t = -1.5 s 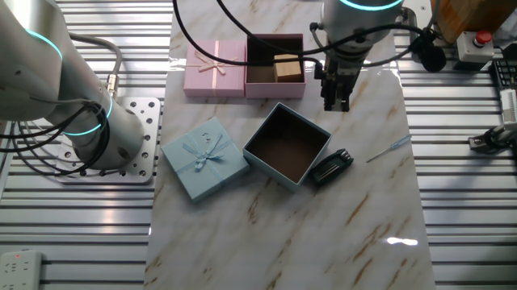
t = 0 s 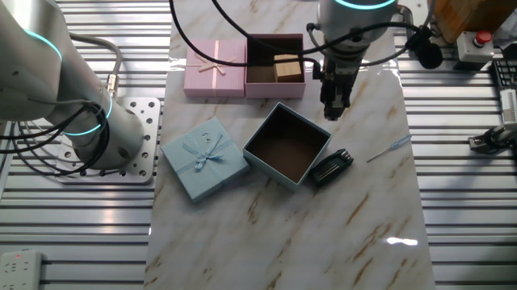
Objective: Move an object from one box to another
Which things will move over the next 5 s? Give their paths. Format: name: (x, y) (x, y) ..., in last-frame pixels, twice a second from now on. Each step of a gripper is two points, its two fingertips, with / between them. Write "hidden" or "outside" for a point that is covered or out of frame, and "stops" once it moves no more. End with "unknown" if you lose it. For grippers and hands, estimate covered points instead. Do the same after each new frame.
gripper: (329, 99)/(329, 115) (328, 83)/(329, 104) (323, 55)/(326, 86) (316, 37)/(321, 75) (314, 37)/(322, 74) (315, 37)/(324, 74) (313, 42)/(323, 72) stops

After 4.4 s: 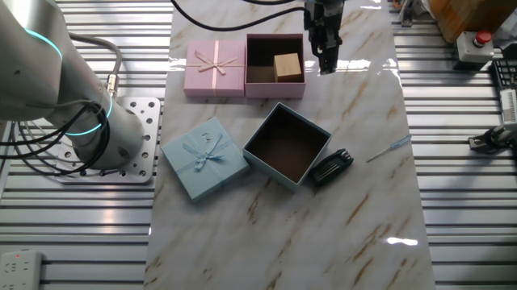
gripper: (313, 42)/(324, 72) (313, 42)/(324, 72) (316, 46)/(321, 69) (309, 32)/(312, 61) (298, 32)/(299, 61) (288, 36)/(291, 64) (285, 36)/(287, 70) (287, 41)/(289, 75) stops

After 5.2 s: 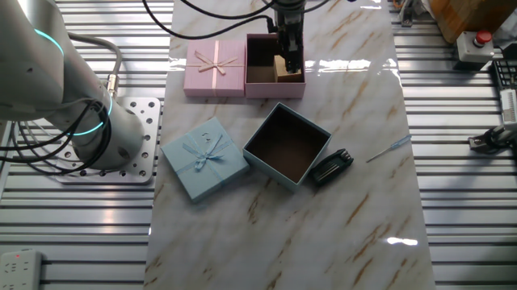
gripper: (285, 45)/(291, 72) (286, 45)/(289, 72) (282, 36)/(284, 61) (280, 34)/(283, 59) (281, 38)/(285, 64) (280, 42)/(285, 68) (277, 48)/(283, 73) (278, 52)/(283, 78) stops

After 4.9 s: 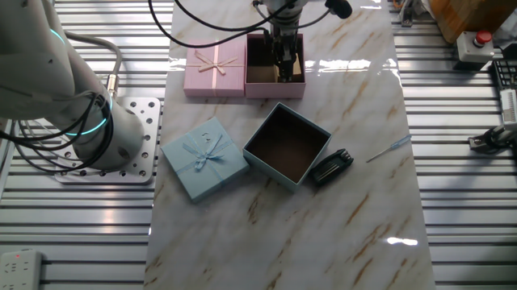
wooden cube: (288, 70) (288, 70) (288, 70) (288, 70) (288, 70) (288, 70) (288, 70) (289, 64) (290, 55) (288, 46) (291, 65)
gripper: (279, 55)/(284, 80) (280, 55)/(285, 81) (280, 55)/(285, 81) (280, 56)/(284, 81) (280, 55)/(284, 81) (281, 60)/(283, 79) (281, 60)/(283, 79) (284, 53)/(286, 72) (284, 40)/(286, 59) (281, 25)/(281, 46) (283, 53)/(284, 76)

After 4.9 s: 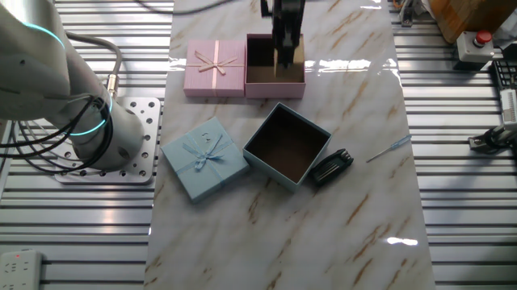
wooden cube: (289, 56) (296, 98) (297, 111) (297, 122) (298, 126) (296, 130) stops
gripper: (283, 45)/(284, 68) (290, 85)/(292, 110) (290, 104)/(291, 129) (293, 104)/(291, 129) (295, 109)/(290, 133) (294, 114)/(288, 138) (293, 117)/(287, 141) (293, 118)/(287, 142) (293, 119)/(287, 143) (292, 118)/(289, 142) (289, 118)/(292, 141)

